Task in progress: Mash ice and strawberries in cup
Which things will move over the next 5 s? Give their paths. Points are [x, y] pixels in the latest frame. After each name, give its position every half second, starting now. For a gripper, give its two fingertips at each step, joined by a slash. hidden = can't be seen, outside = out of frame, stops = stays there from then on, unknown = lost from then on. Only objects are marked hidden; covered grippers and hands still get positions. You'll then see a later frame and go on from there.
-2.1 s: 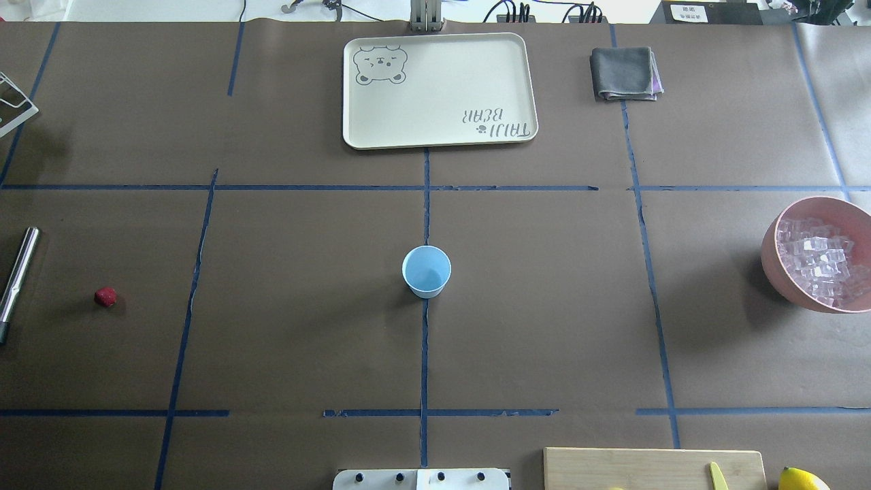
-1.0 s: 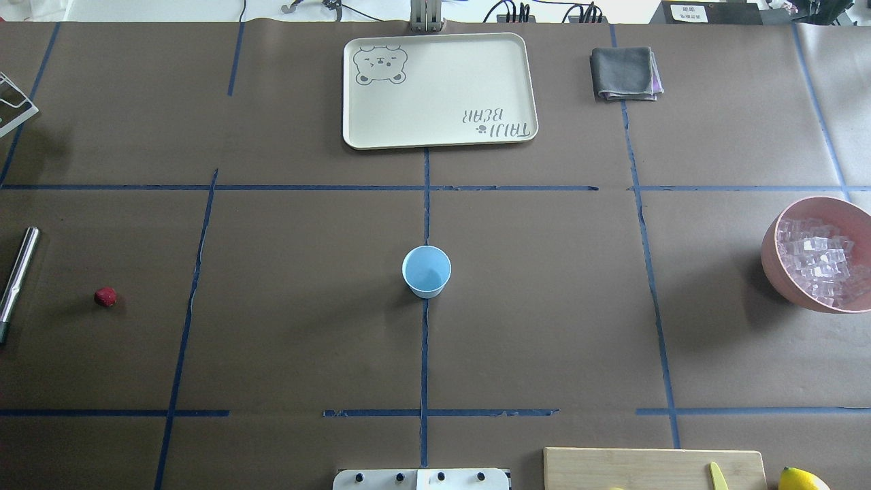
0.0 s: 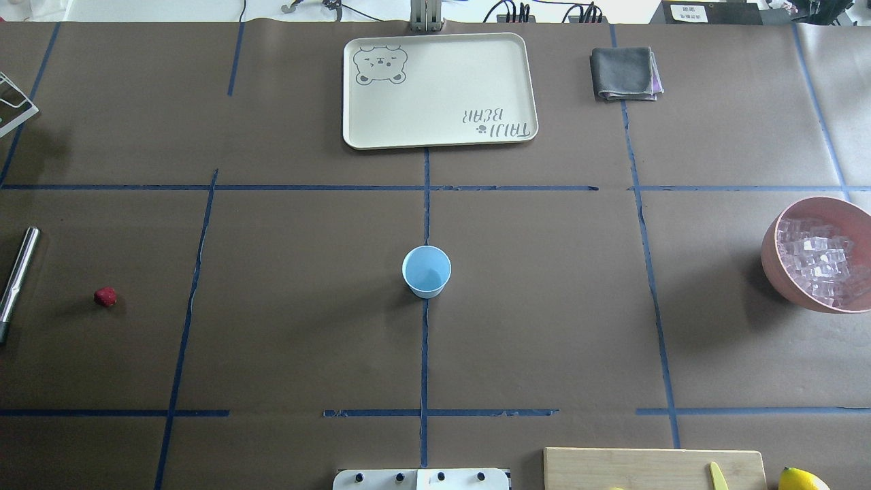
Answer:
clear ice cube: [826, 279] [826, 279] [826, 279] [826, 279] [826, 279] [826, 279] [826, 279] [823, 271] [812, 244] [801, 218] [655, 168]
robot's right gripper: outside outside [855, 250]/outside [810, 268]/[863, 273] [802, 268]/[852, 273] [804, 270]/[846, 274] [807, 271]/[844, 275] [817, 274]/[833, 275] [834, 282]/[849, 284] [813, 233]/[829, 236] [643, 170]/[661, 173]

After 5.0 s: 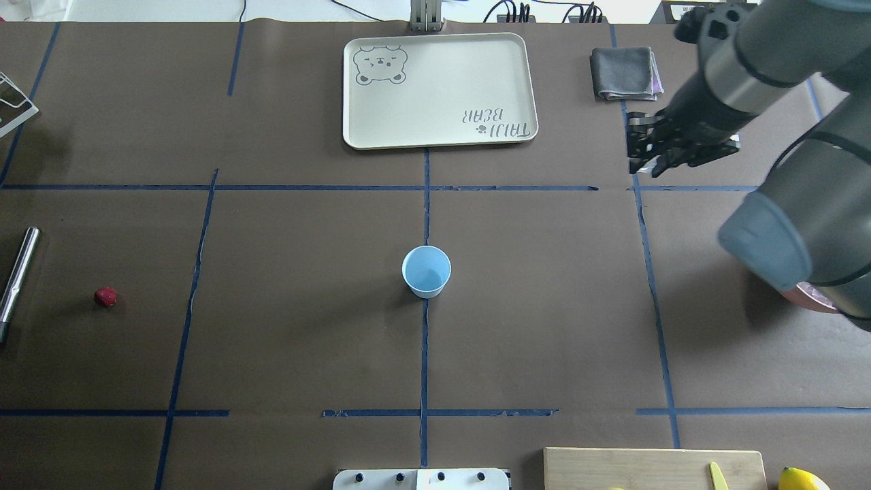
clear ice cube: [648, 166] [488, 232] [450, 251] [429, 264] [417, 273] [421, 275] [427, 280] stops
robot's right gripper: [635, 171]/[653, 174] [472, 236]/[490, 238] [416, 266]/[433, 268] [404, 270]/[420, 272] [410, 269]/[427, 271] [413, 269]/[431, 271] [394, 265]/[445, 271] [395, 250]/[454, 257] [530, 205]/[596, 209] [712, 190]/[776, 189] [824, 216]/outside

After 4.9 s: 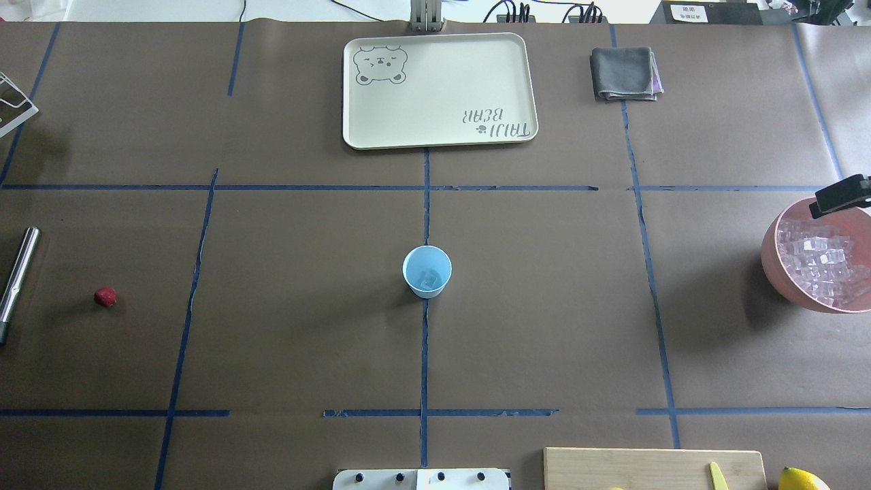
robot's right gripper: [808, 212]/[868, 205] [837, 226]/outside [834, 246]/outside [818, 269]/outside [815, 270]/[858, 266] [814, 267]/[851, 263] [814, 266]/[851, 263] [815, 266]/[852, 262] [815, 266]/[852, 263] [820, 266]/[847, 264] [835, 258]/[851, 256]

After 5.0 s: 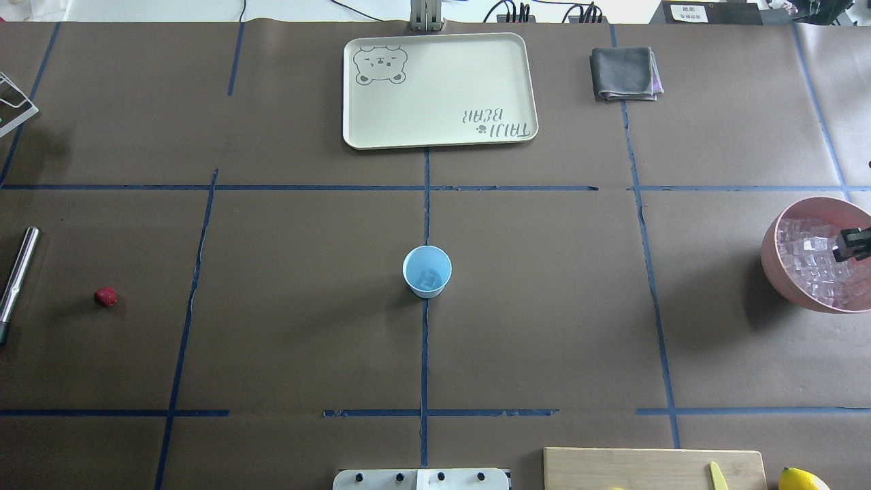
clear ice cube: [841, 255] [847, 253] [767, 205] [597, 214] [474, 257] [424, 266] [419, 268] [420, 272] [422, 280] stops
robot's right gripper: [836, 258]/[852, 256] [853, 265]/[870, 264] [757, 209]/[773, 209] [577, 217]/[594, 219] [450, 263]/[467, 265] [415, 265]/[431, 267] [410, 266]/[426, 267] [401, 265]/[437, 269] [390, 261]/[446, 267] [471, 217]/[533, 225] [648, 182]/[710, 187]

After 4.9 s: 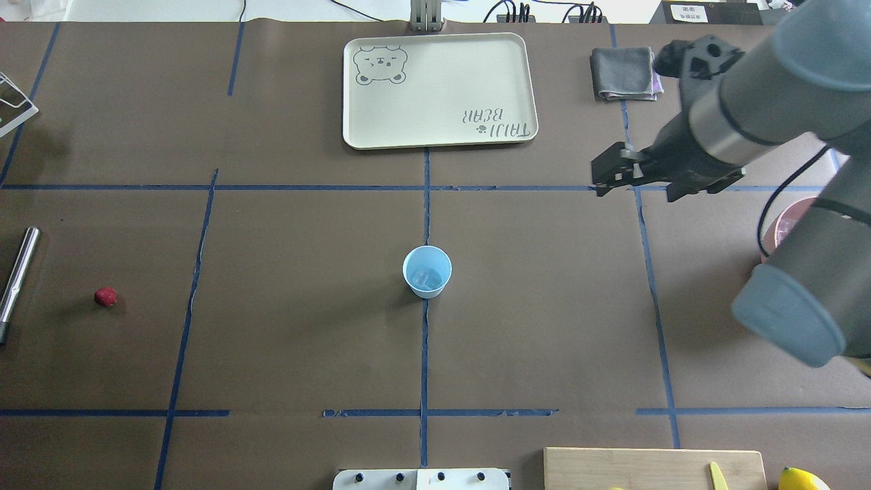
robot's right gripper: [601, 190]/[665, 196] [761, 187]/[818, 191] [781, 197]/[834, 201] [799, 221]/[853, 223] [791, 245]/[842, 245] [791, 250]/[834, 250] [794, 252]/[833, 253] [794, 249]/[832, 249] [797, 243]/[834, 243] [798, 243]/[835, 244] [807, 244]/[823, 244]

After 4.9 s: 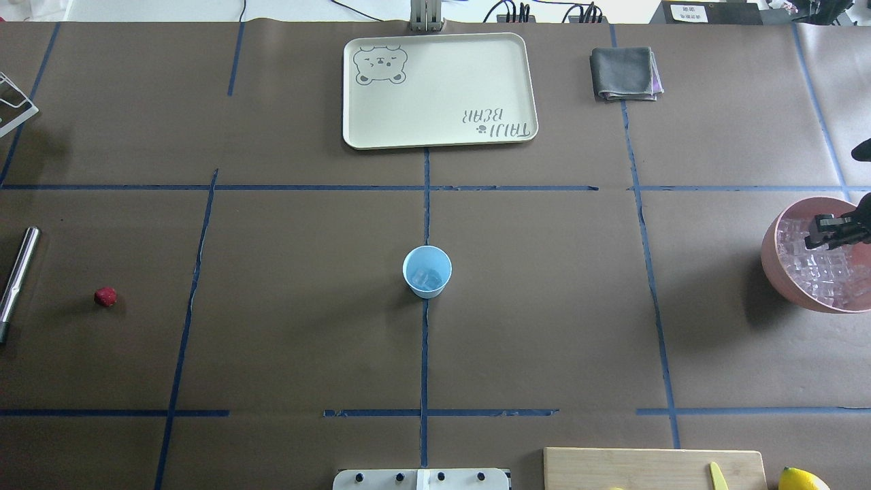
clear ice cube: [818, 248] [829, 244] [715, 238] [585, 231] [462, 228] [427, 259] [426, 264] [425, 266] [430, 270] stops
robot's right gripper: [804, 244]/[827, 244] [815, 240]/[830, 241] [788, 211]/[805, 212] [610, 197]/[628, 198] [454, 227]/[471, 231] [420, 260]/[436, 263] [419, 262]/[435, 265] [418, 262]/[434, 265] [417, 260]/[437, 264] [404, 254]/[450, 262] [402, 234]/[460, 246]

